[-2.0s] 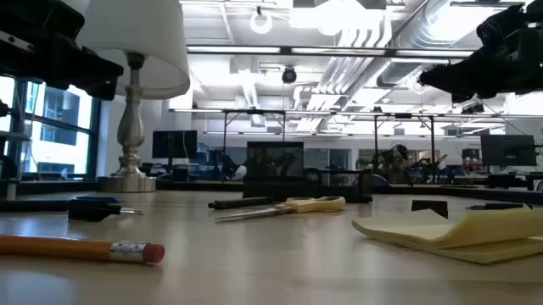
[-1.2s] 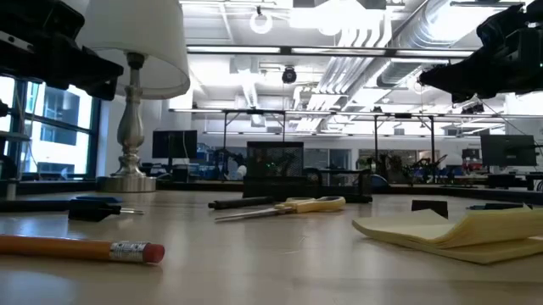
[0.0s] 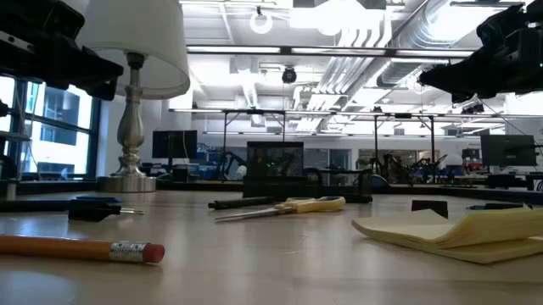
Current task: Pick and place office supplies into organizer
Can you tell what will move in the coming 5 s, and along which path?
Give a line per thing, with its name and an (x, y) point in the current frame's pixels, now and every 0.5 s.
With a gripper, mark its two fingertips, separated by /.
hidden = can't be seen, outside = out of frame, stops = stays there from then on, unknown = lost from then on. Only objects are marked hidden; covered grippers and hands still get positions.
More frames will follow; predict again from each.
robot's left gripper: (122, 72)/(122, 72) (122, 72)/(121, 72) (124, 66)/(123, 66) (125, 24)/(125, 23) (125, 16)/(124, 16) (125, 13)/(124, 13) (136, 49)/(136, 49) (136, 59)/(135, 59) (142, 122)/(134, 117) (116, 188)/(107, 187) (115, 202)/(108, 203)
robot's right gripper: (419, 79)/(419, 79) (419, 79)/(419, 79) (419, 79)/(419, 79) (419, 79)/(419, 79) (419, 79)/(419, 79) (419, 79)/(419, 79) (419, 74)/(419, 74) (419, 64)/(419, 64) (423, 49)/(420, 53) (424, 55)/(419, 60) (423, 56)/(419, 61)

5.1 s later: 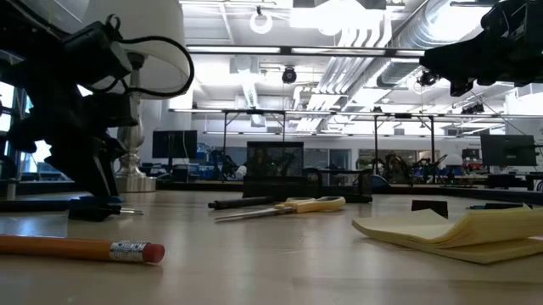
small flat blue item: (100, 200) (104, 199) (116, 188) (171, 130) (238, 88) (278, 132) (279, 146) (277, 174) hidden hidden hidden
robot's left gripper: (115, 203)/(108, 204) (113, 202)/(113, 202) (123, 192)/(121, 192) (190, 119)/(189, 119) (245, 80)/(245, 81) (279, 127)/(280, 129) (279, 138)/(280, 140) (276, 138)/(280, 144) (268, 96)/(268, 91) (212, 95)/(209, 91) (165, 112)/(158, 108)
robot's right gripper: (423, 56)/(419, 61) (421, 59)/(417, 64) (420, 60)/(417, 64) (420, 59)/(417, 64) (420, 60)/(417, 64) (420, 60)/(417, 64) (420, 62)/(417, 66) (420, 72)/(416, 77) (408, 107)/(405, 110) (369, 95)/(366, 99) (282, 111)/(280, 112)

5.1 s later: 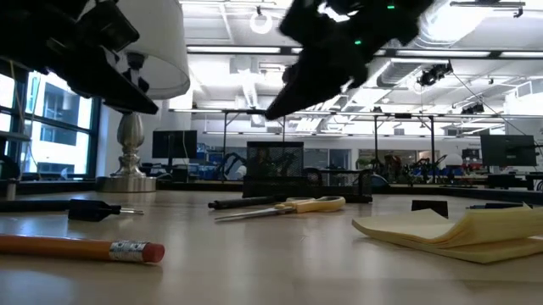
black pen: (246, 202) (246, 202) (245, 202) (242, 184) (241, 152) (239, 121) (251, 108) (273, 108) (275, 114) (277, 121) (272, 152)
yellow-handled scissors: (290, 208) (290, 208) (290, 208) (294, 208) (299, 208) (305, 208) stops
robot's left gripper: (159, 112)/(152, 109) (131, 114)/(120, 109) (126, 107)/(113, 101) (127, 107)/(115, 101) (127, 109)/(114, 103) (125, 111)/(112, 105) (121, 114)/(107, 106) (125, 114)/(112, 107) (126, 113)/(114, 106) (123, 113)/(110, 105) (122, 116)/(109, 108)
robot's right gripper: (266, 119)/(264, 119) (232, 175)/(228, 174) (228, 201)/(224, 199) (231, 207)/(229, 205) (231, 208)/(230, 206) (206, 140)/(206, 140) (209, 61)/(209, 61) (258, 89)/(259, 89) (264, 89)/(265, 89) (262, 100)/(263, 101) (260, 108)/(263, 110)

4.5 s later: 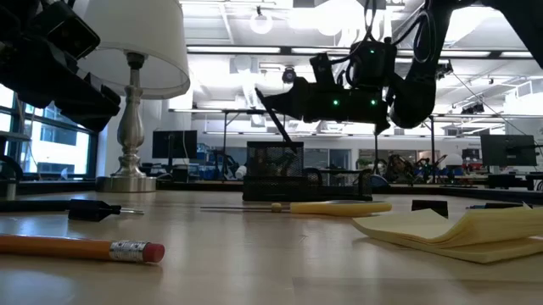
black pen: (277, 121) (272, 152) (271, 164) stops
black binder clip: (505, 210) (505, 210) (505, 210) (505, 210) (505, 210) (505, 210) (505, 210) (505, 210) (505, 210) (508, 210) (517, 211)
robot's left gripper: (123, 113)/(110, 105) (122, 116)/(109, 108) (121, 117)/(109, 109) (116, 126)/(104, 119) (113, 128)/(100, 121) (111, 125)/(95, 120) (124, 95)/(109, 91) (138, 59)/(124, 60) (141, 70)/(128, 72) stops
robot's right gripper: (262, 100)/(263, 101) (260, 108)/(263, 110) (250, 82)/(254, 83) (213, 86)/(215, 89) (301, 152)/(300, 156) (427, 150)/(422, 154) (473, 156)/(485, 157) (461, 154)/(491, 157) (468, 157)/(514, 157) (472, 181)/(512, 177) (477, 205)/(518, 203)

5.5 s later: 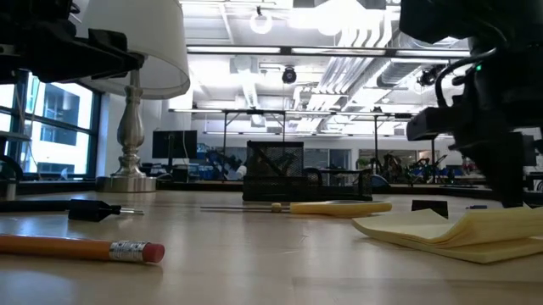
black binder clip: (526, 211) (529, 211) (533, 212) (533, 212) (535, 212) (538, 212) (536, 212) (532, 211) (529, 211) (488, 210) (452, 210)
black binder clip: (429, 209) (429, 209) (429, 209) (429, 209) (429, 209) (429, 209) (429, 209) (429, 209) (429, 209) (429, 209) (414, 208)
robot's left gripper: (142, 66)/(130, 67) (142, 65)/(130, 67) (142, 66)/(130, 68) (142, 67)/(130, 68) (134, 101)/(121, 99) (128, 117)/(116, 114) (128, 117)/(116, 115) (135, 98)/(122, 98) (138, 85)/(125, 87) stops
robot's right gripper: (523, 226)/outside (515, 212)/(541, 213) (523, 173)/(541, 175) (481, 158)/(465, 170) outside/(510, 205) outside/(520, 213) (528, 185)/(514, 184) outside (541, 217)/outside (516, 216)/outside (448, 205)/(456, 210)

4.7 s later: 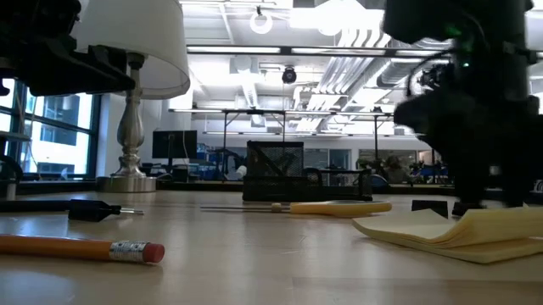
black binder clip: (473, 210) (438, 210) (438, 210) (435, 210) (429, 209) (374, 179) (320, 149) (276, 129) (275, 150) (275, 176) hidden
black binder clip: (429, 209) (403, 207) (403, 207) (399, 207) (392, 207) (388, 206) (383, 206) stops
robot's left gripper: (138, 87)/(125, 89) (138, 85)/(125, 87) (134, 101)/(121, 102) (128, 120)/(116, 119) (128, 122)/(116, 121) (128, 122)/(116, 121) (128, 121)/(116, 121) (127, 123)/(115, 123) (127, 124)/(115, 124) (127, 124)/(115, 124) (124, 128)/(111, 127)
robot's right gripper: (468, 212)/(506, 213) (440, 196)/(443, 204) (453, 183)/(423, 183) (447, 212)/(415, 206) (441, 221)/(411, 213) (429, 218)/(414, 213) (308, 116)/(305, 112) (270, 136)/(271, 131) (268, 143)/(270, 139) (268, 144)/(271, 138) (258, 131)/(267, 136)

